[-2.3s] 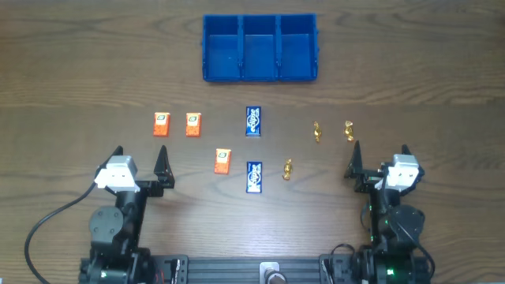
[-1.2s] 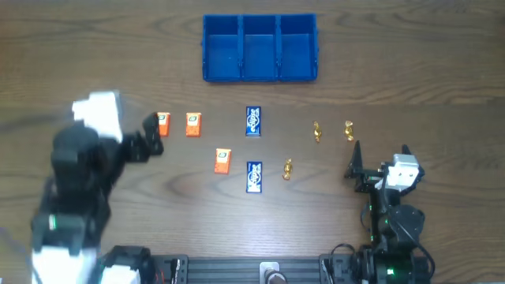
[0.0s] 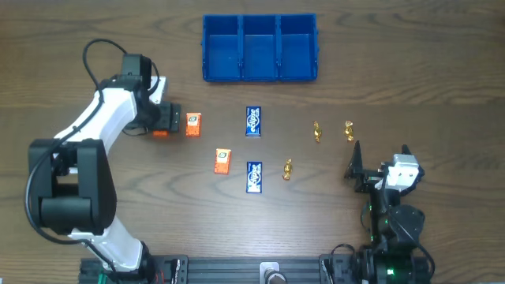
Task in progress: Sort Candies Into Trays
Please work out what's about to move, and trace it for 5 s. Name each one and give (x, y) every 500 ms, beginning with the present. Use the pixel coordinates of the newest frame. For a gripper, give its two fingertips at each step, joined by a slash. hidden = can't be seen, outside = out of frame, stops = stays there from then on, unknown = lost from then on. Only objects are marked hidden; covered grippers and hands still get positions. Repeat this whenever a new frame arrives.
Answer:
orange Tic Tac box: (161, 124) (161, 124) (161, 124) hidden hidden (221, 38) (224, 50) (226, 58) stops
robot's left gripper: (151, 113)/(181, 116) (156, 116)/(179, 118) (162, 115)/(173, 116) (191, 3)/(207, 3) (224, 21)/(237, 21) (219, 21)/(232, 21) (209, 23)/(237, 23) (191, 111)/(219, 113) (185, 123)/(210, 122) (189, 120)/(210, 120) (193, 121)/(205, 121)

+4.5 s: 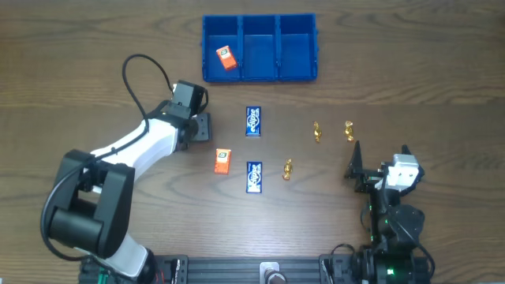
orange Tic Tac box: hidden hidden hidden (223, 58) hidden (214, 64) stops
robot's left gripper: (189, 120)/(210, 120) (193, 121)/(205, 121) (212, 1)/(226, 1) (218, 31)/(232, 32) (211, 47)/(250, 49) (211, 154)/(246, 160) (216, 156)/(246, 160) (217, 158)/(240, 160) (222, 157)/(238, 158) (222, 146)/(234, 146) (203, 0)/outside

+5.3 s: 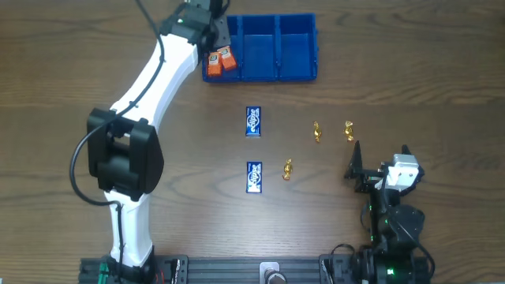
robot's left gripper: (211, 24)/(224, 23) (210, 34)/(238, 33) outside (87, 128)/(137, 126) (120, 141)/(162, 143) (129, 141)/(171, 145) stops
robot's right gripper: (359, 142)/(402, 145) (359, 142)/(402, 145) (359, 142)/(402, 145) (359, 142)/(402, 145) (359, 142)/(402, 145) (359, 142)/(402, 145) (359, 142)/(402, 145) (323, 134)/(356, 128) (252, 157)/(289, 151) (238, 184)/(274, 179) (241, 179)/(274, 177)

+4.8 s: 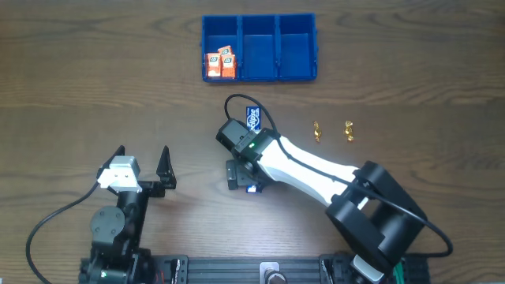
blue Eclipse gum pack: (254, 177) (254, 176) (255, 175) hidden hidden hidden hidden (258, 58) (258, 58) hidden hidden
robot's right gripper: (239, 180)/(274, 177) (246, 177)/(267, 176) (249, 175)/(260, 174) (250, 57)/(264, 58) (257, 32)/(269, 33) (248, 35)/(272, 36) (241, 69)/(275, 65) (236, 128)/(264, 126) (243, 130)/(262, 129) (249, 130)/(259, 130) (250, 29)/(264, 29)

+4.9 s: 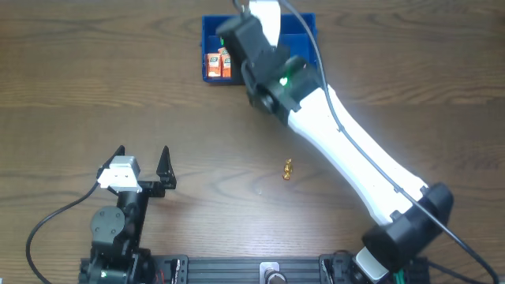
gold wrapped candy: (288, 170) (288, 170) (288, 170) (288, 170) (288, 170) (288, 170) (288, 170) hidden hidden hidden (286, 58)
robot's right gripper: (247, 50)/(262, 51) (261, 37)/(273, 37) (258, 45)/(270, 44) (246, 48)/(276, 47) (276, 99)/(320, 96) (272, 169)/(306, 169) (276, 167)/(300, 168) (286, 168)/(290, 168) (293, 82)/(298, 83) (303, 32)/(307, 32) (282, 33)/(319, 34)

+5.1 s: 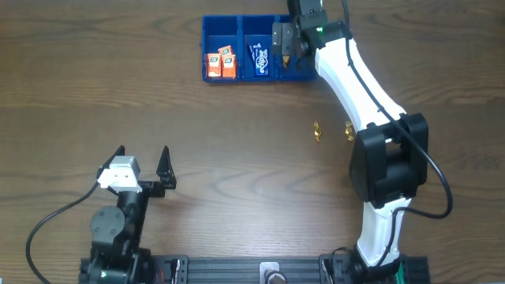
gold wrapped candy: (317, 132) (317, 132) (317, 132) hidden hidden hidden hidden hidden hidden hidden (297, 55)
robot's right gripper: (282, 39)/(319, 40) (302, 115)/(338, 114) (304, 128)/(334, 128) (306, 131)/(330, 130) (316, 131)/(319, 131) (299, 30)/(303, 29) (287, 41)/(291, 41) (288, 39)/(305, 39) (328, 60)/(370, 65) (335, 134)/(370, 136) (332, 127)/(364, 128)

